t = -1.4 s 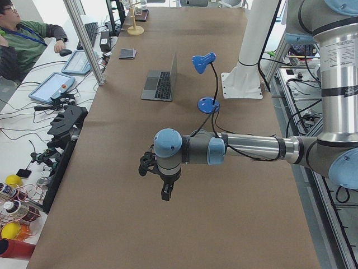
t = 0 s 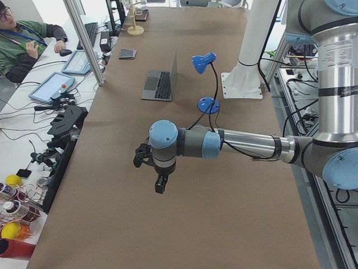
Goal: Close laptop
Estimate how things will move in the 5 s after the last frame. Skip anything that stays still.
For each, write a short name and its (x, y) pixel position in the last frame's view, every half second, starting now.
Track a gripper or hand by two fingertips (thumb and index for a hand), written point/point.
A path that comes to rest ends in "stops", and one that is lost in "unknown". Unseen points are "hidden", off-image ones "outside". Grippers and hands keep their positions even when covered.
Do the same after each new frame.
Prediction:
hand on the left: (33, 42)/(37, 42) (35, 42)/(40, 44) (37, 42)/(43, 45) (38, 42)/(45, 46) (40, 42)/(45, 46) (44, 42)/(48, 46) (49, 40)/(53, 44) (52, 39)/(57, 42) stops
hand on the right: (55, 51)/(59, 53) (55, 51)/(59, 53) (55, 51)/(59, 54) (53, 51)/(56, 54) (48, 49)/(51, 54) (48, 47)/(50, 53) (51, 45)/(54, 50) (54, 44)/(56, 49) stops
robot's left gripper: (161, 189)/(168, 169) (151, 179)/(160, 160) (128, 162)/(142, 147) (134, 149)/(148, 136) (149, 127)/(158, 115) (168, 109)/(172, 101) (179, 90)/(179, 90) (180, 79)/(180, 79) (177, 76)/(177, 76) (175, 77)/(175, 77) (171, 77)/(171, 77)
robot's right gripper: (187, 7)/(185, 2) (184, 7)/(182, 3) (181, 6)/(178, 2) (178, 16)/(176, 13) (179, 30)/(178, 28) (185, 36)/(185, 36) (186, 43)/(186, 43) (183, 49)/(183, 49) (180, 53)/(180, 53) (178, 54)/(178, 54) (174, 54)/(174, 54)

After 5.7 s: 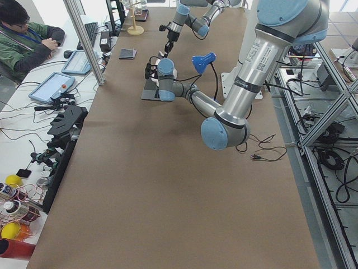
robot's left gripper: (161, 80)/(161, 80) (151, 88)/(151, 88) (148, 91)/(148, 91) (152, 84)/(152, 84) (147, 92)/(147, 91) (141, 129)/(147, 117) (137, 167)/(148, 150) (153, 190)/(164, 172) (161, 193)/(172, 175) (165, 193)/(176, 175) (167, 194)/(178, 176)
robot's right gripper: (165, 59)/(165, 59) (160, 64)/(160, 64) (159, 66)/(159, 66) (158, 55)/(158, 55) (160, 42)/(162, 40) (170, 26)/(171, 22) (180, 13)/(180, 8) (186, 11)/(185, 5) (191, 11)/(191, 6) (194, 11)/(194, 7) (195, 11)/(195, 6)

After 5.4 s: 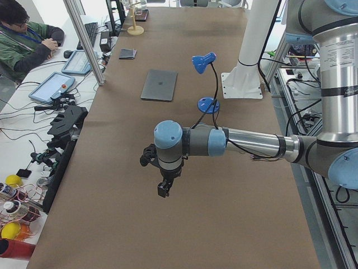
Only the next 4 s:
robot's left gripper: (167, 194)/(178, 176) (168, 196)/(179, 178) (170, 199)/(180, 180) (173, 203)/(183, 184) (174, 202)/(184, 183) (175, 202)/(184, 183) (176, 203)/(185, 184) (176, 203)/(185, 184) (175, 200)/(184, 181)

